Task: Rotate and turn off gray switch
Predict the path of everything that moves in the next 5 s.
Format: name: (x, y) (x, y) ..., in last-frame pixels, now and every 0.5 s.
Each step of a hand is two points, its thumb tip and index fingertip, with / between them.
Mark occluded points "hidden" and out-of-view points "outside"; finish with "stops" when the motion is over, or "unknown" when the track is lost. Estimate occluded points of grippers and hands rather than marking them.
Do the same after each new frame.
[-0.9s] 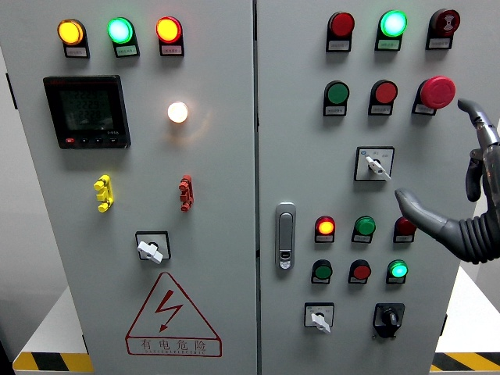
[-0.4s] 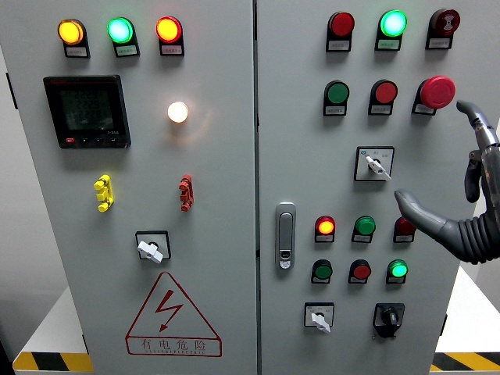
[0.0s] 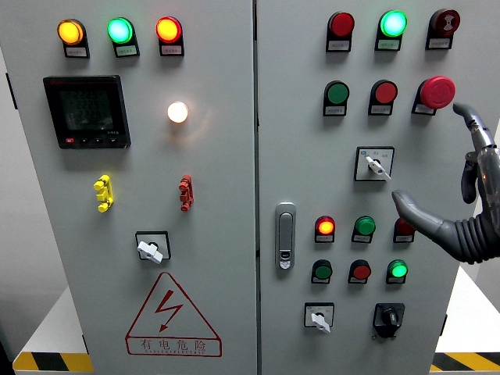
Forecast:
right robot hand: (395, 194)/(455, 107) (384, 198)/(428, 140) (370, 194)/(408, 171) (364, 189)/(402, 174) (359, 185)/(397, 172) (354, 184)/(392, 172) (353, 183)/(389, 173) (359, 176)/(387, 173) (366, 168)/(387, 173) (368, 165)/(386, 174) (369, 164)/(386, 176)

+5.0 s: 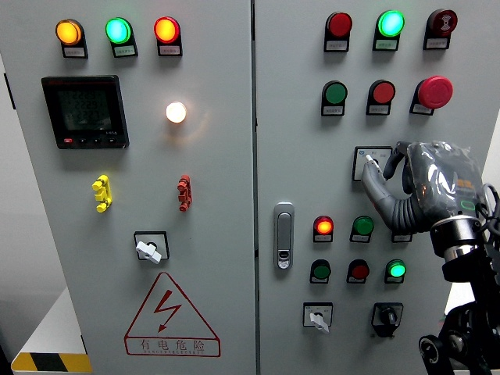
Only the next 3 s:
right robot hand: (369, 164)/(386, 176) (371, 162)/(387, 177) (371, 164)/(386, 179) (374, 162)/(388, 177) (393, 159)/(404, 167) (390, 185)/(423, 145) (397, 210)/(451, 127)

